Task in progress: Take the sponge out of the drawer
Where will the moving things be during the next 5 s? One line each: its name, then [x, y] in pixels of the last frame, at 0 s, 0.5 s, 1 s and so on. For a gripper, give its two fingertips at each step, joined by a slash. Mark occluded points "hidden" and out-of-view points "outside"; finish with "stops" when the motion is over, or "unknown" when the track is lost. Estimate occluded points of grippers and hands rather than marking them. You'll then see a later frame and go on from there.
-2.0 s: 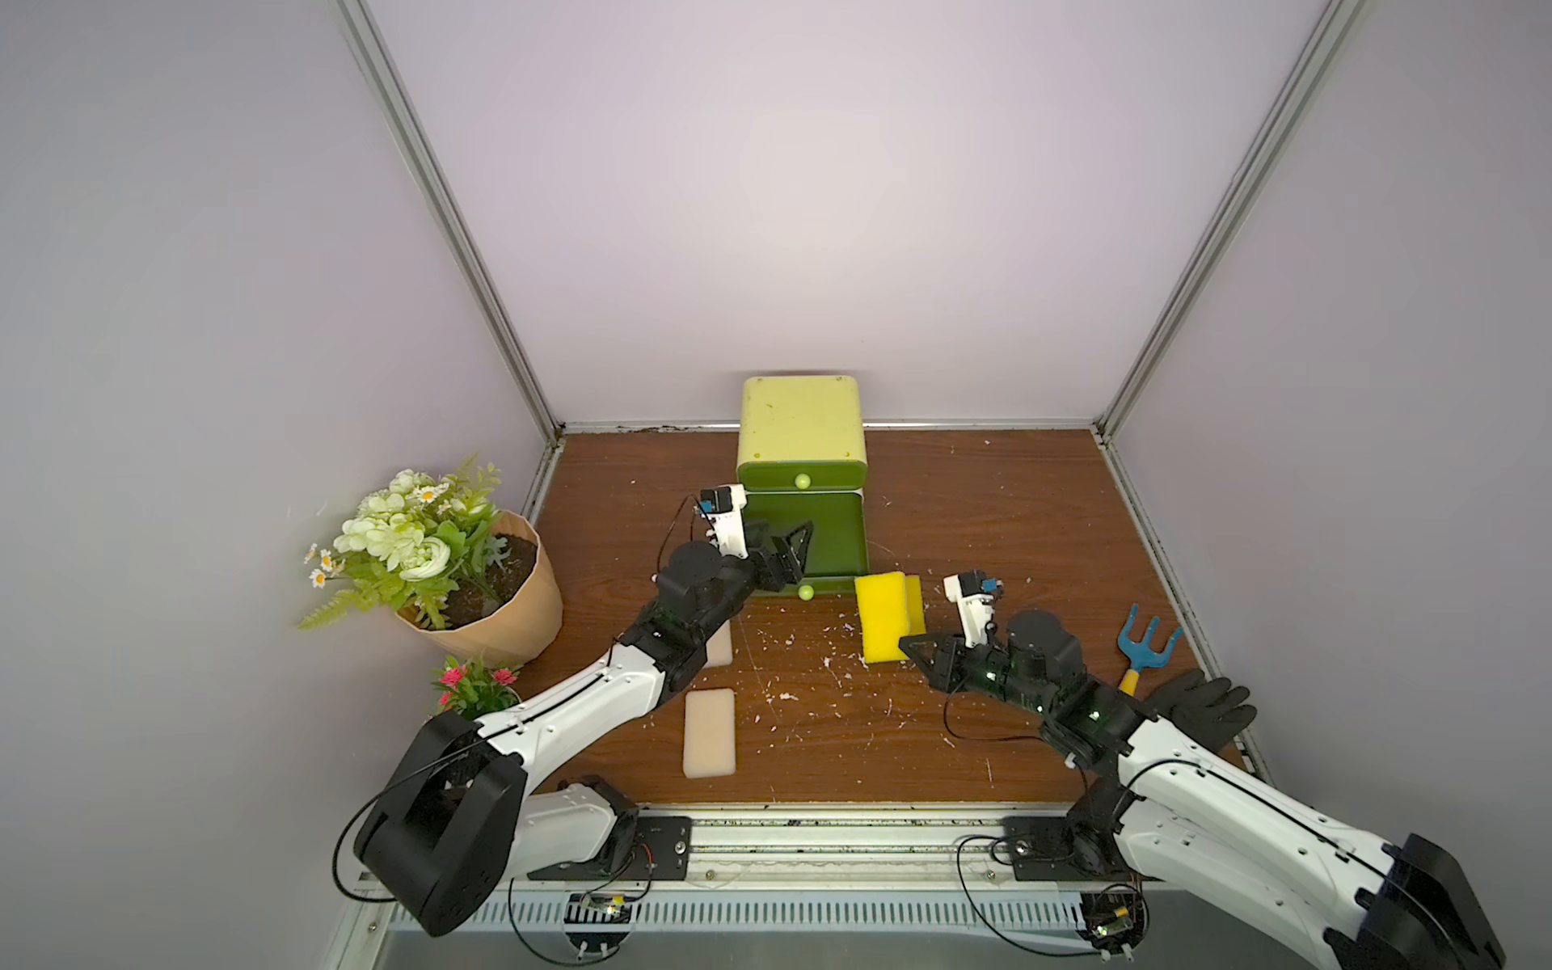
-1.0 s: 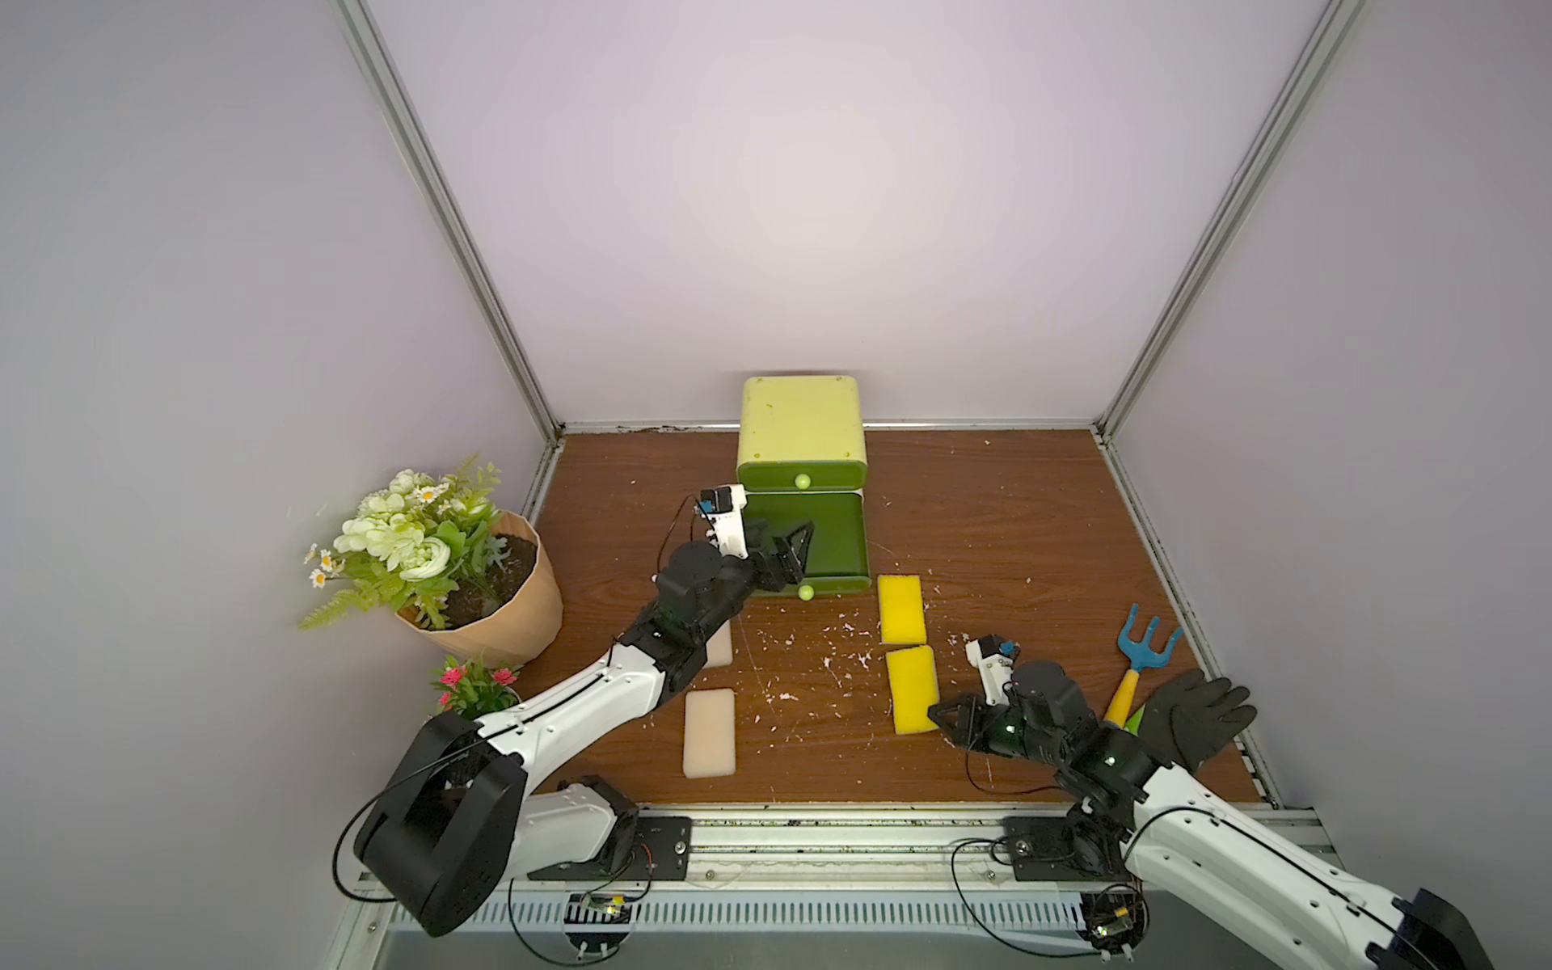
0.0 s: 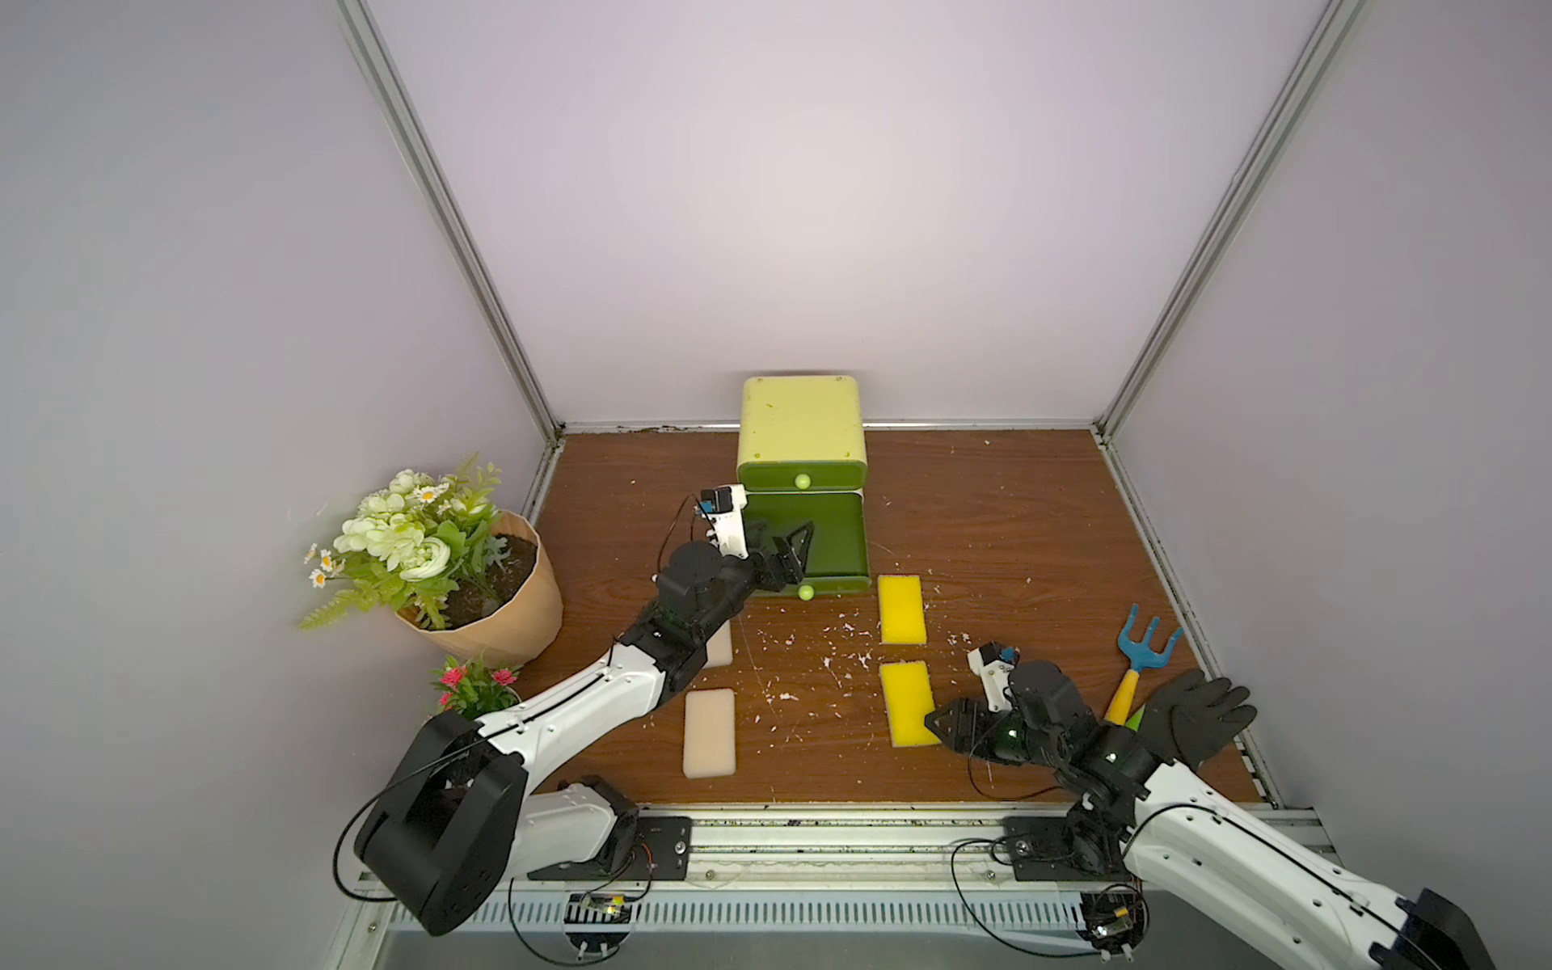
green middle drawer: [805, 541] [805, 541] [805, 541] [805, 541] [801, 529] [798, 515] [802, 502] stops
robot's left gripper: [769, 523]/[811, 524] [760, 527]/[807, 528] [743, 524]/[793, 523] [727, 526]/[778, 524] [722, 525]/[773, 523] [716, 528]/[768, 525] [703, 540]/[752, 532] stops
robot's right gripper: [924, 720]/[948, 726] [905, 652]/[939, 649] [876, 603]/[914, 596] [843, 584]/[882, 578] [819, 559]/[857, 555] [814, 531]/[849, 531] [821, 504]/[850, 516] [838, 503]/[854, 525] [838, 495]/[849, 519] [837, 515]/[843, 534] [815, 526]/[820, 541]

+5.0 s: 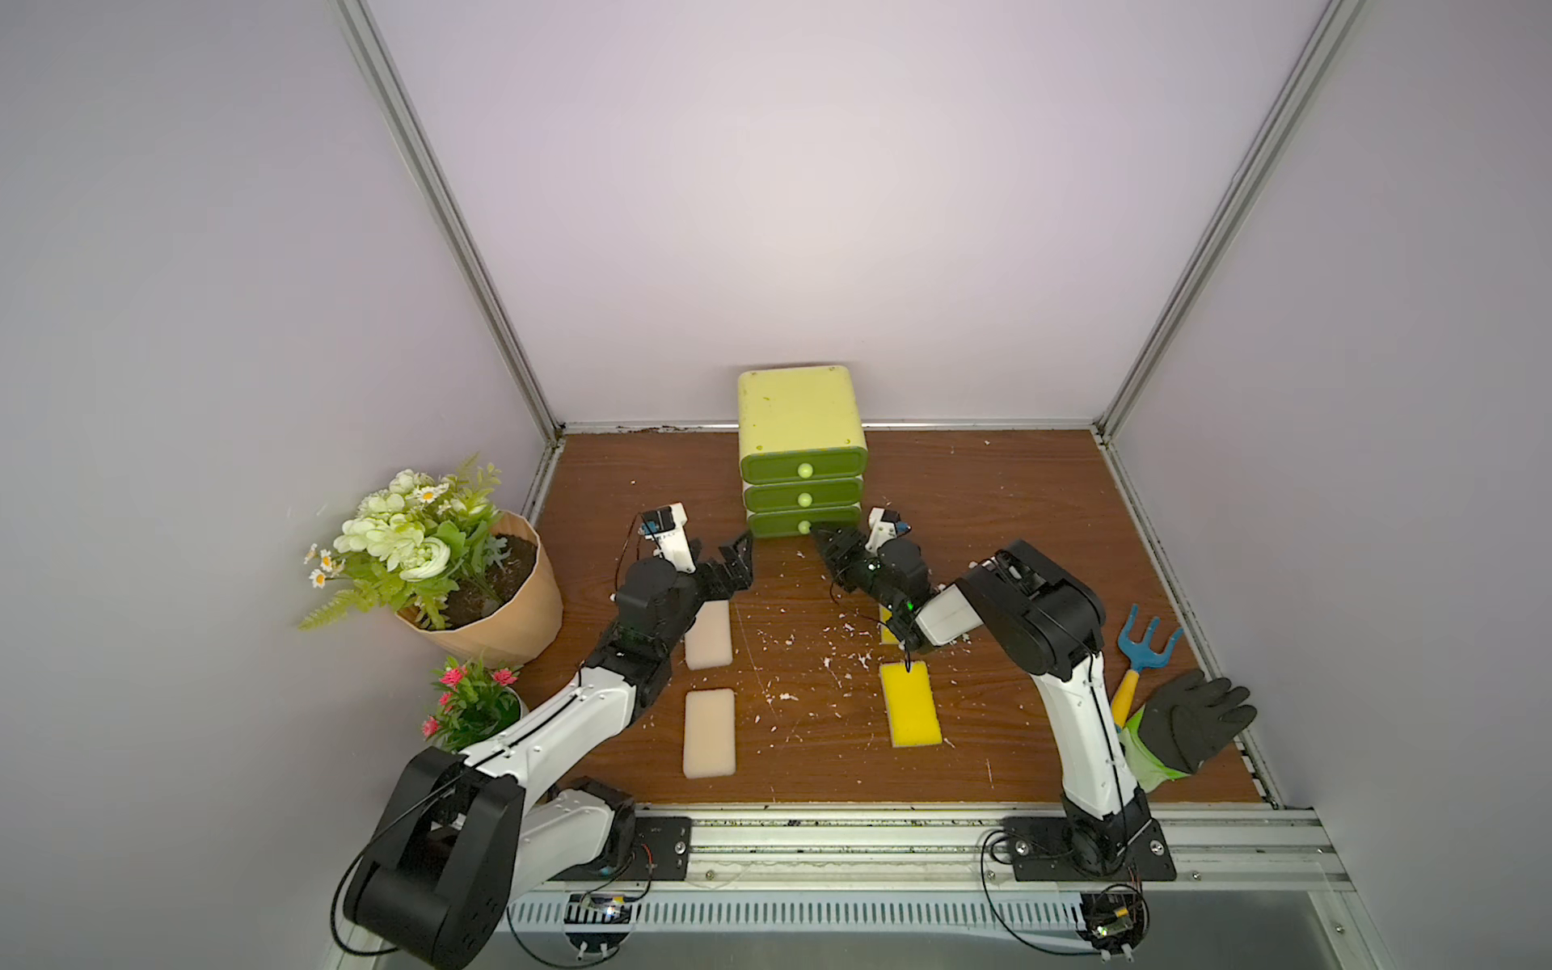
green bottom drawer: [803, 521] [803, 521] [803, 521] [803, 521] [803, 527] [804, 536] [805, 546] stops
robot's right gripper: [814, 526]/[820, 540] [808, 525]/[812, 538] [805, 522]/[808, 533] [805, 521]/[806, 528] [807, 534]/[809, 540] [805, 550]/[807, 557] [807, 574]/[810, 580] [810, 595]/[812, 600] [812, 594]/[821, 604] [786, 539]/[814, 541] [793, 549]/[824, 546]

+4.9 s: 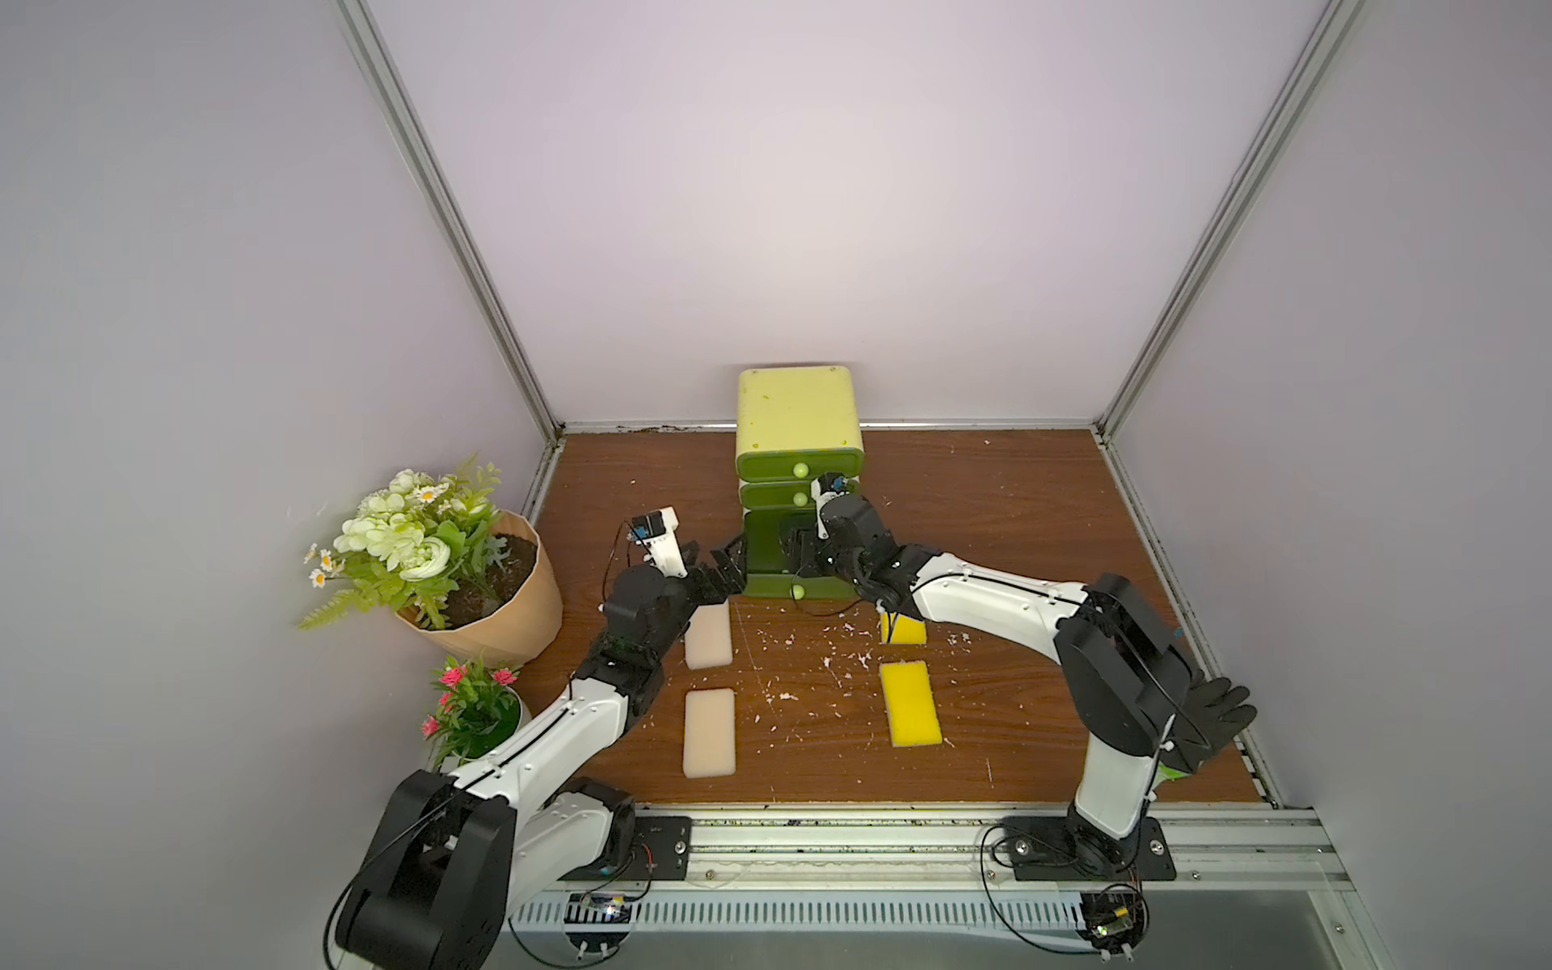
dark green sponge: [798, 541] [798, 541] [798, 541] [795, 539] [792, 537] [798, 538] [868, 544] [919, 564] [935, 584] [951, 604] [958, 609]
robot's right gripper: [785, 538]/[817, 535] [807, 544]/[829, 543] [805, 550]/[821, 549] [808, 546]/[808, 546] [808, 542]/[809, 542] [817, 542]/[818, 542] [882, 550]/[882, 550] [958, 571]/[959, 571] [971, 595]/[971, 595] [970, 604]/[971, 604] [972, 601]/[991, 598]

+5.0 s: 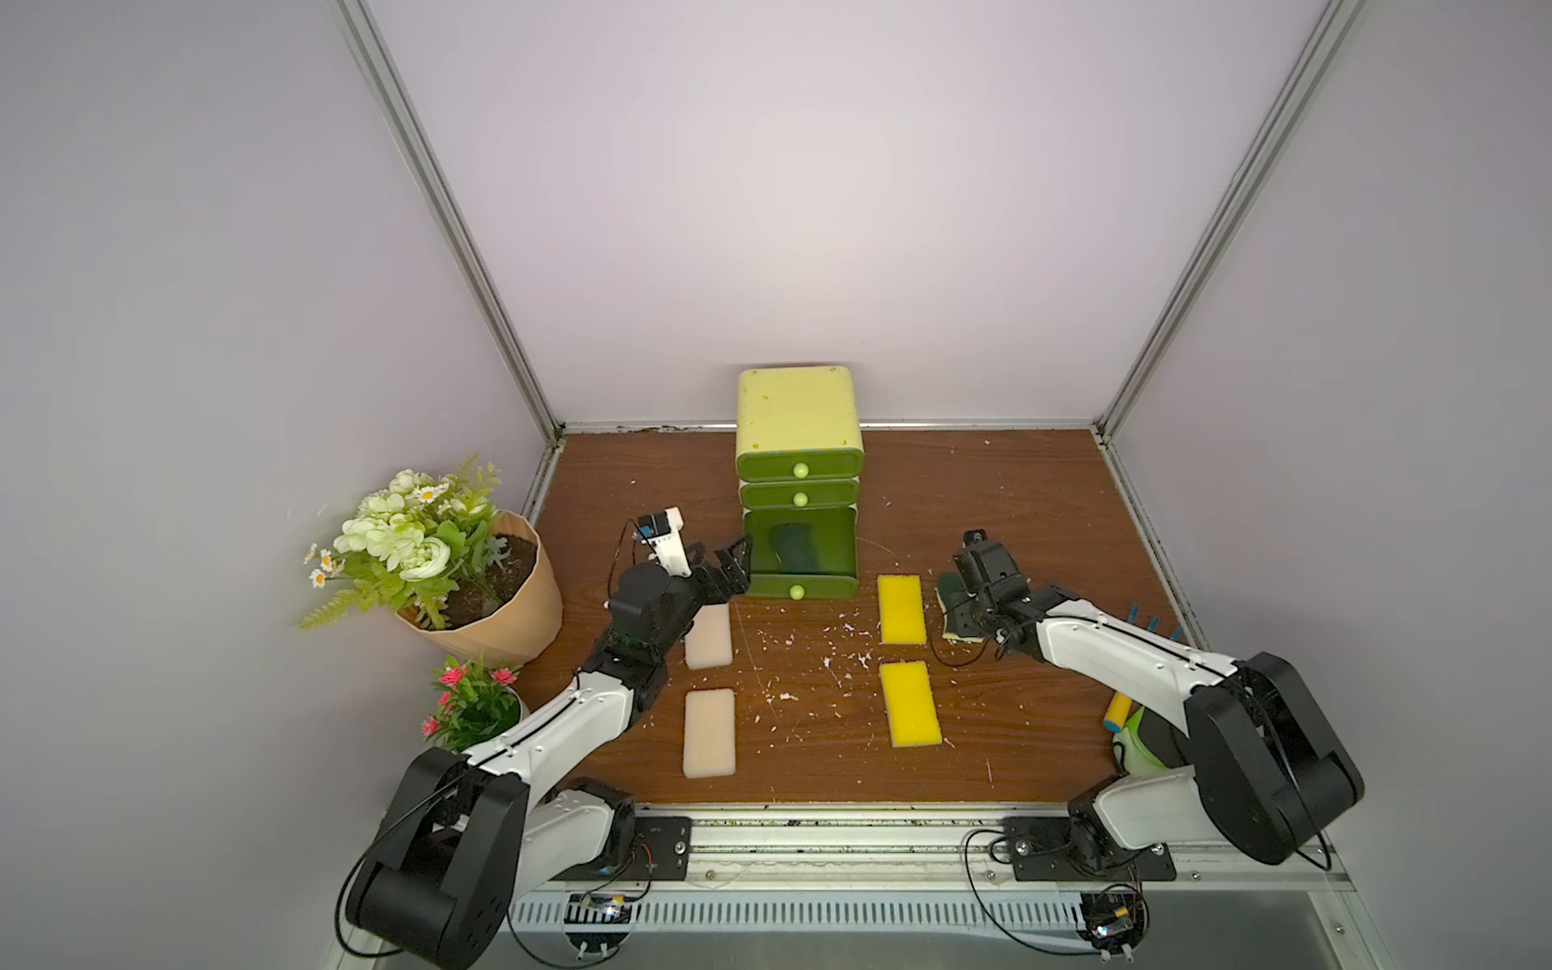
dark green sponge: [793, 550] [793, 550] [793, 550] [793, 550] [793, 550] [793, 550] [794, 550] [799, 549] [793, 540] [797, 531] [857, 543]
robot's left gripper: [706, 544]/[749, 536] [710, 546]/[752, 539] [729, 537]/[775, 533] [756, 539]/[800, 537] [767, 543]/[808, 542] [773, 548]/[808, 548] [786, 551]/[799, 552] [796, 549]/[799, 549] [784, 535]/[786, 535] [777, 524]/[778, 524] [830, 529]/[832, 530]
robot's right gripper: [972, 601]/[991, 598] [954, 574]/[990, 571] [919, 574]/[956, 569] [921, 589]/[955, 582] [922, 586]/[956, 579] [921, 587]/[955, 580] [921, 587]/[955, 580] [922, 586]/[956, 579] [922, 587]/[956, 580] [919, 591]/[951, 583] [937, 587]/[970, 577]

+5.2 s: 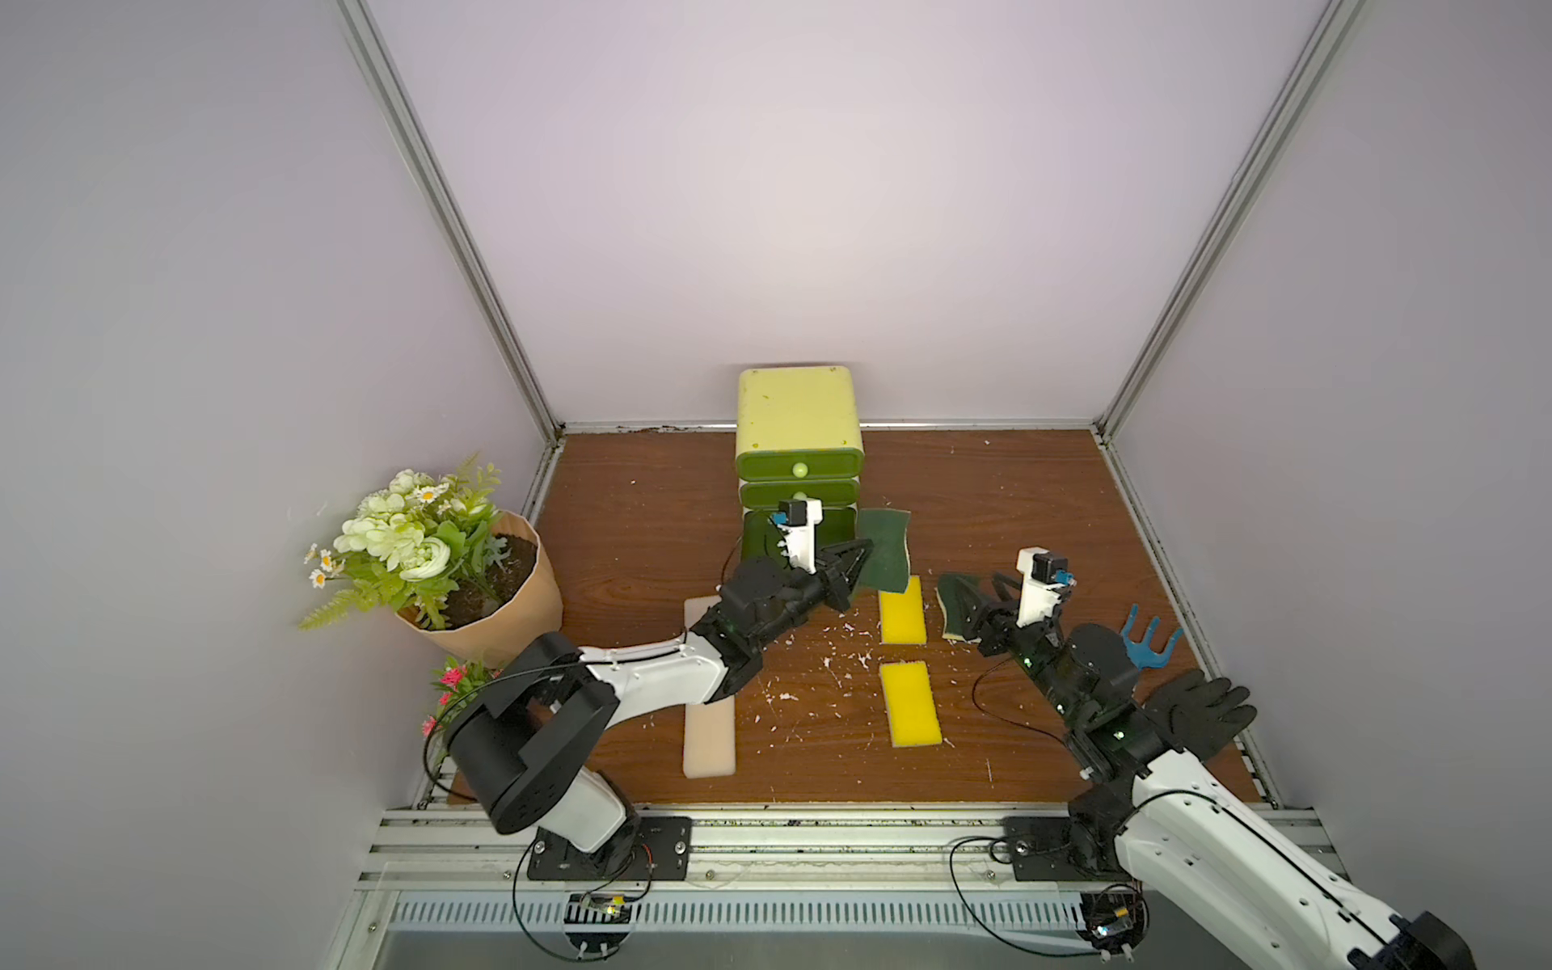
dark green sponge: [880, 548] [946, 623] [963, 650] [979, 677] [989, 695] stops
robot's left gripper: [869, 544]/[871, 544] [932, 615]/[934, 615] [951, 663]/[953, 664] [976, 677]/[978, 677] [975, 687]/[981, 687] [955, 688]/[974, 687] [921, 643]/[962, 644] [859, 547]/[913, 542] [826, 498]/[881, 494] [814, 509]/[871, 513] [817, 509]/[873, 515]
robot's right gripper: [956, 580]/[992, 573] [991, 575]/[1033, 574] [1003, 575]/[1046, 576] [1003, 575]/[1046, 576] [1002, 575]/[1045, 576] [998, 576]/[1041, 578] [977, 579]/[1022, 580] [963, 612]/[1007, 615] [975, 621]/[1016, 631] [982, 627]/[1020, 643] [974, 649]/[1012, 666]

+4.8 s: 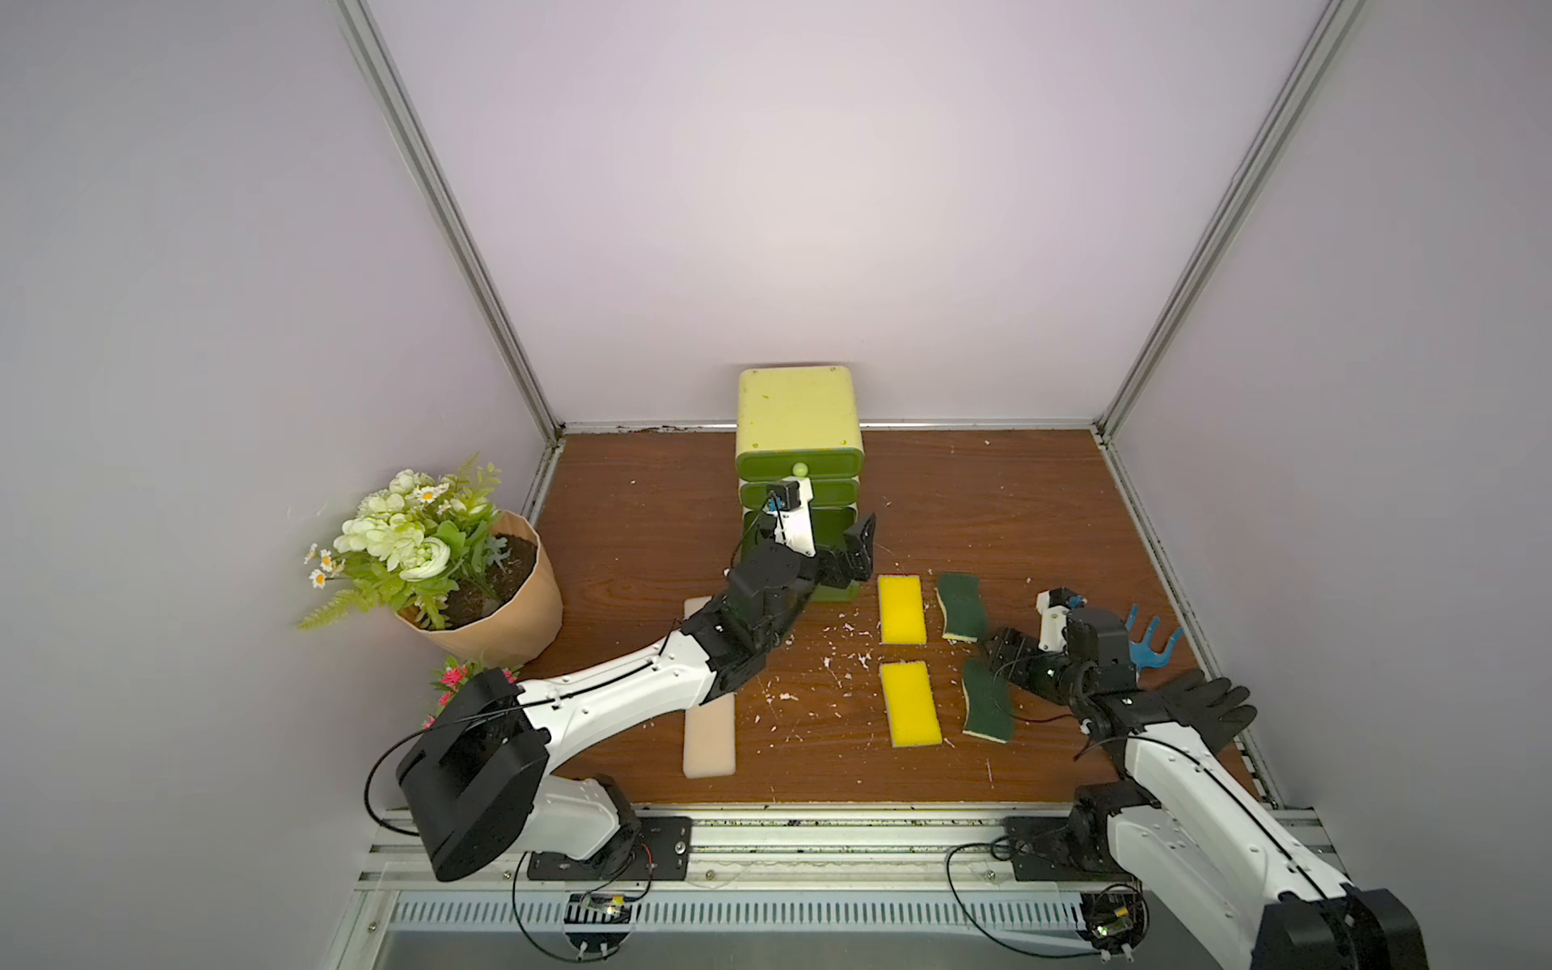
robot's left gripper: [816, 509]/[872, 515] [818, 508]/[874, 514] [814, 507]/[870, 513] [762, 511]/[815, 509] [738, 516]/[790, 512] [733, 517]/[785, 512] [733, 517]/[785, 511] [729, 517]/[781, 511] [718, 519]/[770, 513] stops
robot's right gripper: [978, 639]/[1017, 656] [967, 646]/[1003, 663] [965, 640]/[999, 657] [942, 610]/[980, 618] [863, 614]/[909, 587] [829, 600]/[874, 565] [833, 581]/[878, 548] [821, 570]/[863, 538] [813, 549]/[860, 524] [824, 543]/[872, 539] [831, 530]/[873, 538]

